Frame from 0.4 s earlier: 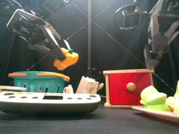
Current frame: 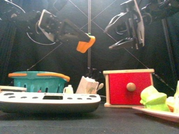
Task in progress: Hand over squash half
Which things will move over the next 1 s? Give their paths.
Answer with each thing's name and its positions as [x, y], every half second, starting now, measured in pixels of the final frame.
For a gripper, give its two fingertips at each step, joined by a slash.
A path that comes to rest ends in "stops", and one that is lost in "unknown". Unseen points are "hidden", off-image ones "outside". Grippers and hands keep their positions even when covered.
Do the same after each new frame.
orange squash half: [86, 44] [96, 47] [103, 47]
left gripper: [89, 41]/[90, 36] [100, 46]/[100, 42] [107, 46]/[107, 43]
right gripper: [105, 32]/[109, 48] [101, 31]/[106, 47] [103, 35]/[107, 51]

